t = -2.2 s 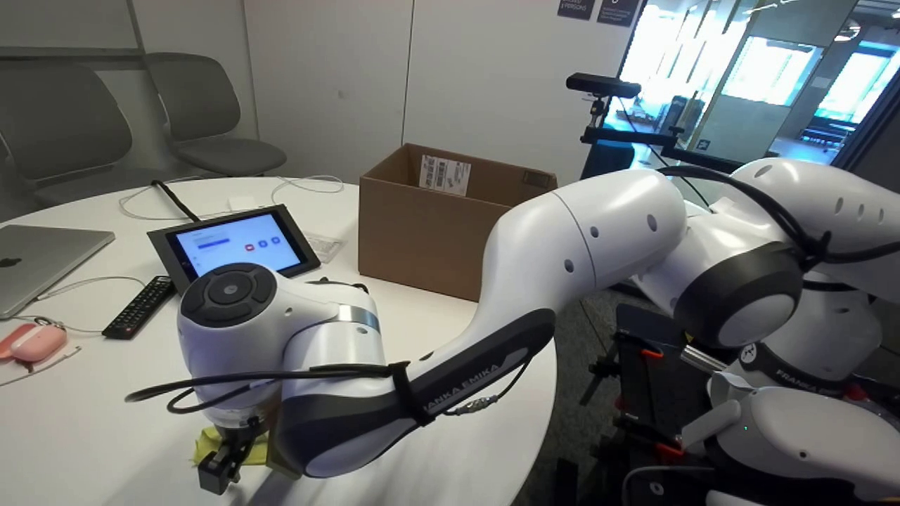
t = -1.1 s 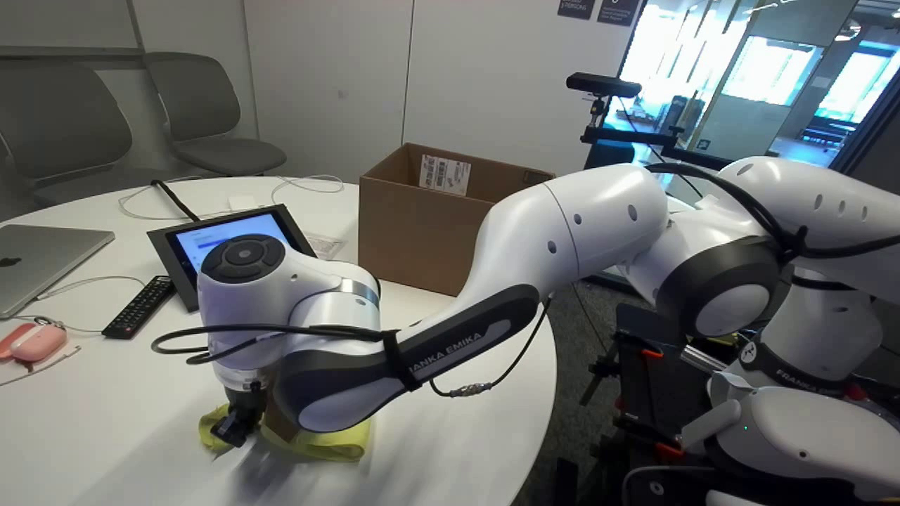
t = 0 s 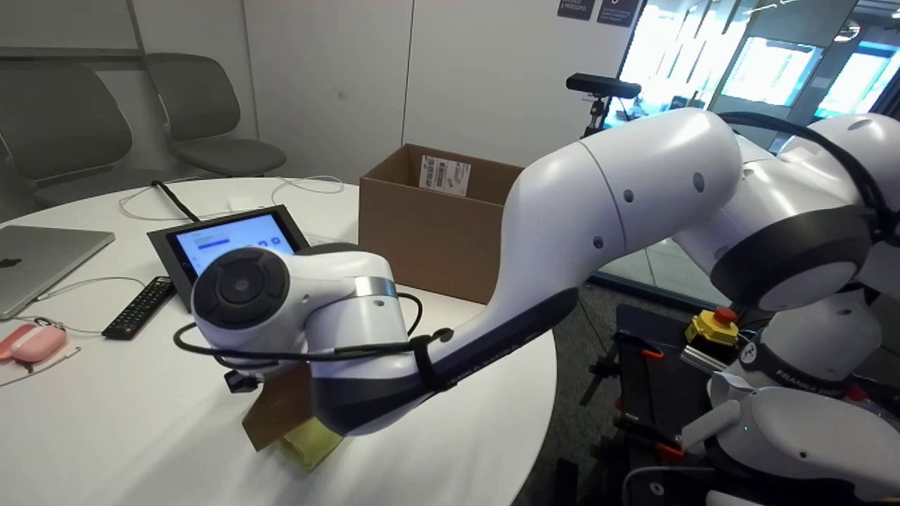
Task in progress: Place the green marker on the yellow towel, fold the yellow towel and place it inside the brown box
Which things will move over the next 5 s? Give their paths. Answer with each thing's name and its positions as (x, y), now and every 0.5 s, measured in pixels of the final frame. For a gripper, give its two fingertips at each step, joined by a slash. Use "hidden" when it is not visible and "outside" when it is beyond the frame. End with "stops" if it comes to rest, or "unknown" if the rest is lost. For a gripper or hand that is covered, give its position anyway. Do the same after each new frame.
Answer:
yellow towel: (302, 416) hidden (426, 474) (426, 471) (417, 467) (406, 465) stops
gripper: (286, 366)/(277, 370) (357, 404)/(349, 410) (410, 434)/(402, 441) (441, 428)/(411, 461) (433, 404)/(398, 456) (425, 360)/(408, 410) (436, 347)/(444, 390) (456, 387)/(483, 425) (458, 418)/(478, 464) (447, 448)/outside (445, 441)/(444, 501)

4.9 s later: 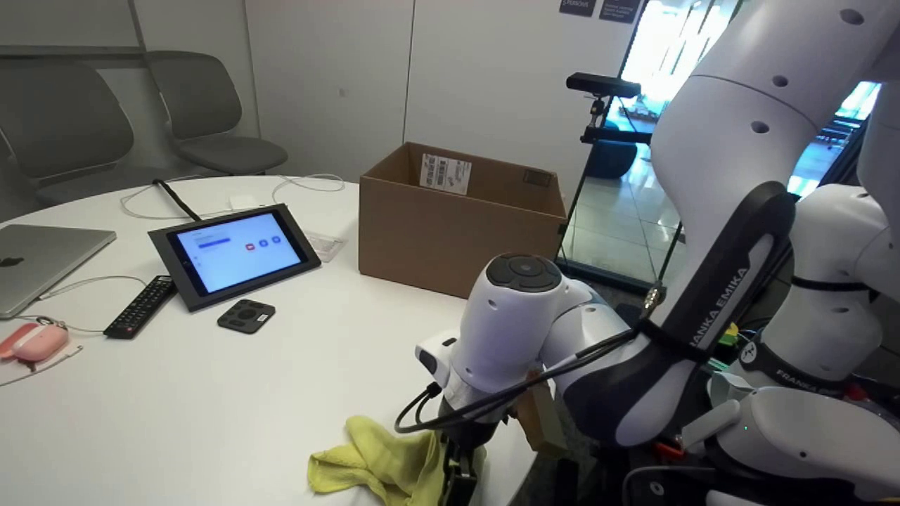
yellow towel: (404, 465) (402, 463) (398, 457) (394, 436) (404, 375) (404, 254) (435, 155) (472, 131) (478, 159) hidden hidden
gripper: (446, 444)/(446, 505) (449, 439)/(445, 496) (446, 442)/(439, 485) (438, 435)/(435, 449) (427, 388)/(427, 390) (422, 276)/(421, 278) (447, 172)/(445, 173) (476, 147)/(473, 148) (493, 156)/(488, 156) (506, 161)/(480, 161) (501, 162)/(463, 165)

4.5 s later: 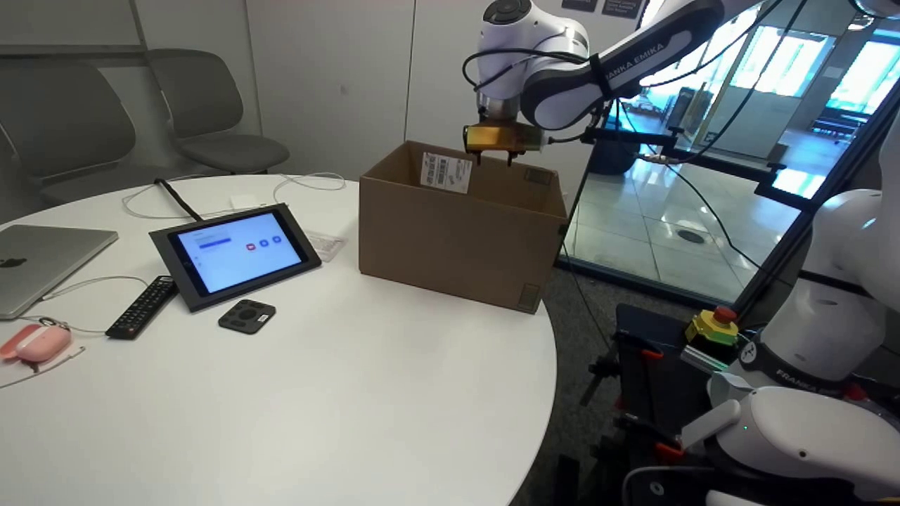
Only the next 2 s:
gripper: (507, 161)/(480, 161) (501, 163)/(462, 165) (516, 148)/(478, 155) (568, 127)/(543, 135) (610, 121)/(610, 126)

